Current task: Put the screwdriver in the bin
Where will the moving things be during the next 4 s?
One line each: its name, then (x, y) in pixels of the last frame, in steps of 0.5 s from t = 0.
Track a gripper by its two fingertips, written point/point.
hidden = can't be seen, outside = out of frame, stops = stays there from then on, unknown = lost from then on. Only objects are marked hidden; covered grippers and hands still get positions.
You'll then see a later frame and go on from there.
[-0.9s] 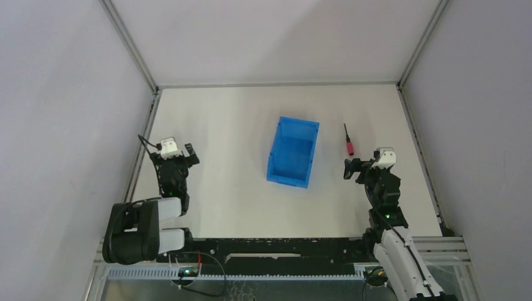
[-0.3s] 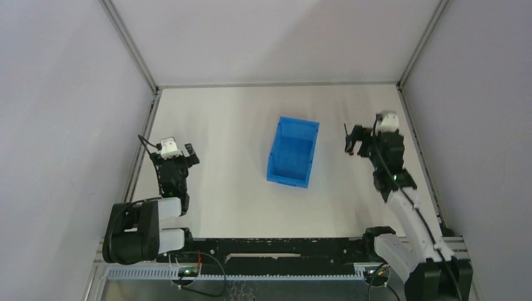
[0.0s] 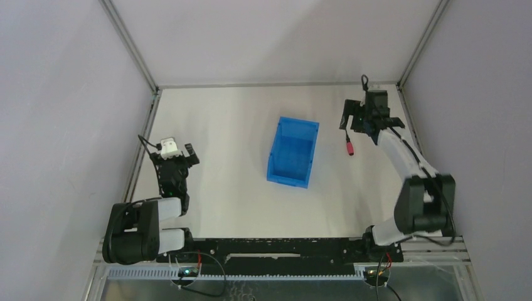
red-handled screwdriver: (348, 141) (348, 141) (349, 140) (344, 115) (302, 128) (287, 153) (286, 159) stops
right gripper: (342, 128)/(356, 131) (339, 148)/(357, 150) (346, 145)/(353, 146) (338, 122)/(346, 124) (298, 135)/(305, 136) (283, 157)/(290, 159) (281, 163)/(290, 164) (281, 135)/(296, 137) (343, 128)/(357, 133)

